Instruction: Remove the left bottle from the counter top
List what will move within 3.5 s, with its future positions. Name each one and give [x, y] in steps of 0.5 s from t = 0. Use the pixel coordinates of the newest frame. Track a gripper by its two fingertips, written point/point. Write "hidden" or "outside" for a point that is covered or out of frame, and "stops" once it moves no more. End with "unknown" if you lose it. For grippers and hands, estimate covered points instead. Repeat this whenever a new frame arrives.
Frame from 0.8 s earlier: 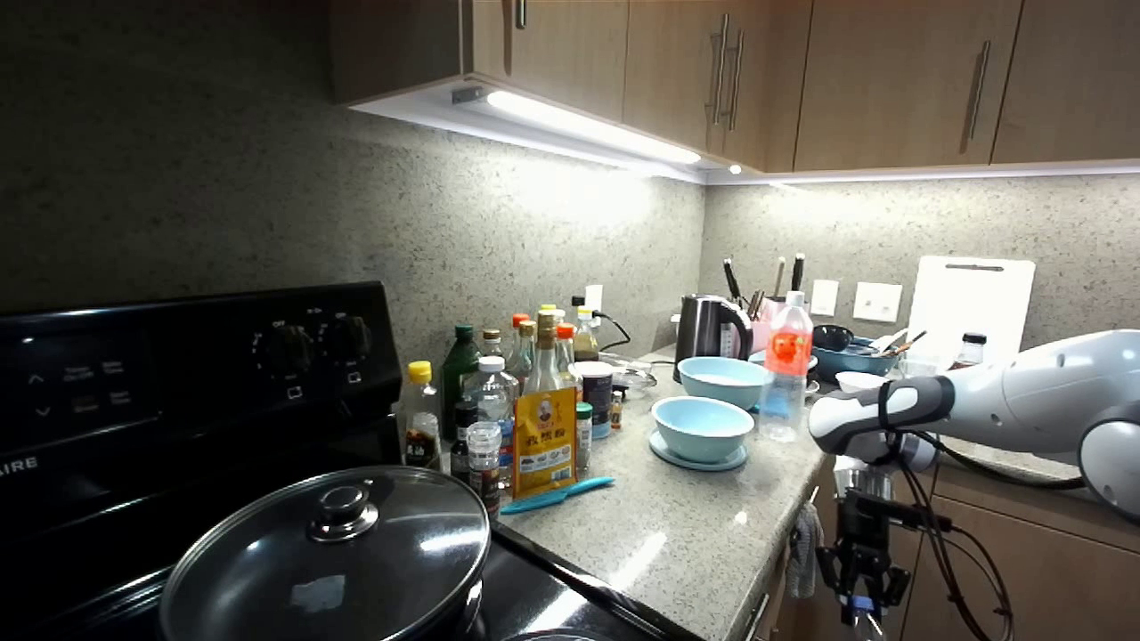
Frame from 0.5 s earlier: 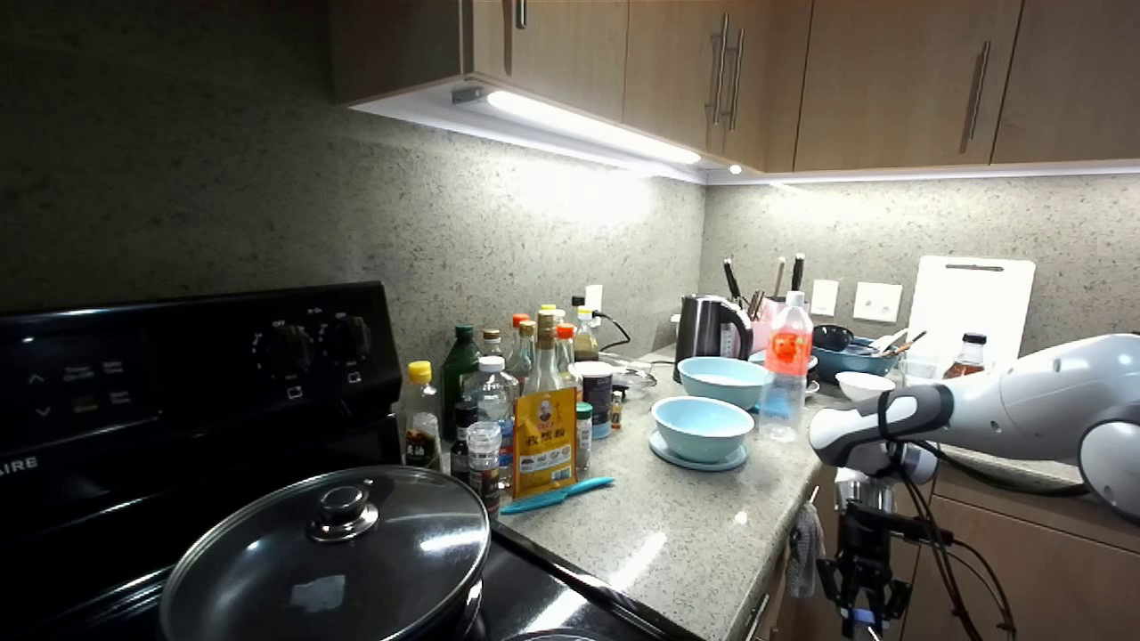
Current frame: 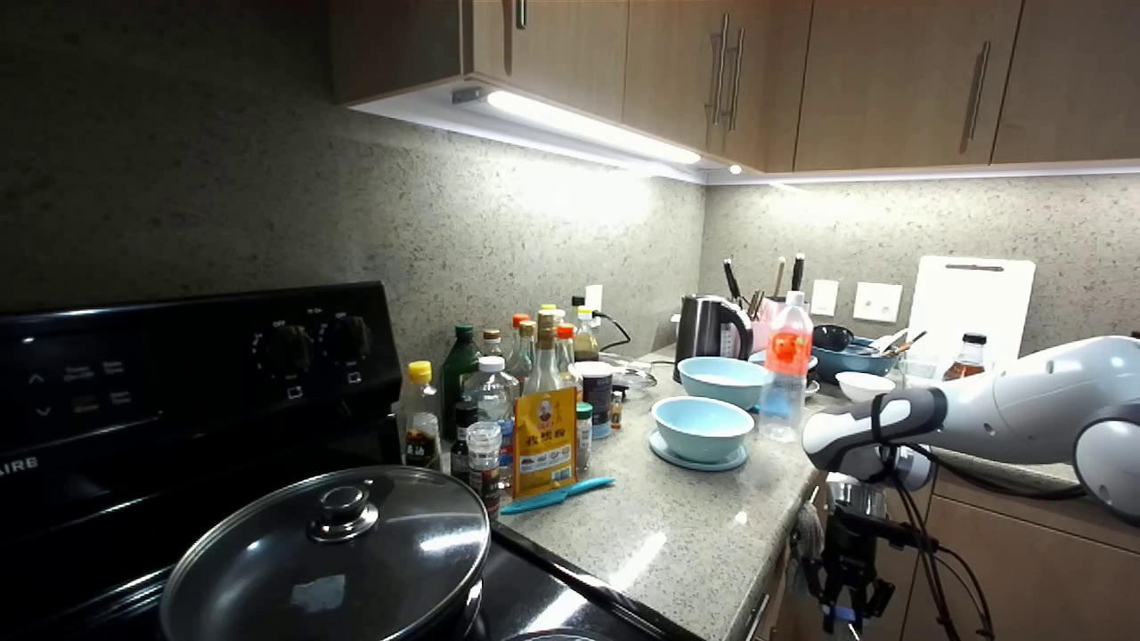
clear plastic bottle with blue cap: [843, 632] [827, 627] [821, 616] [822, 616] [830, 620] hidden hidden hidden
gripper: outside/[831, 634] [836, 626]/[813, 618] [835, 603]/[812, 595] [836, 604]/[813, 597] [845, 608]/[817, 600] stops

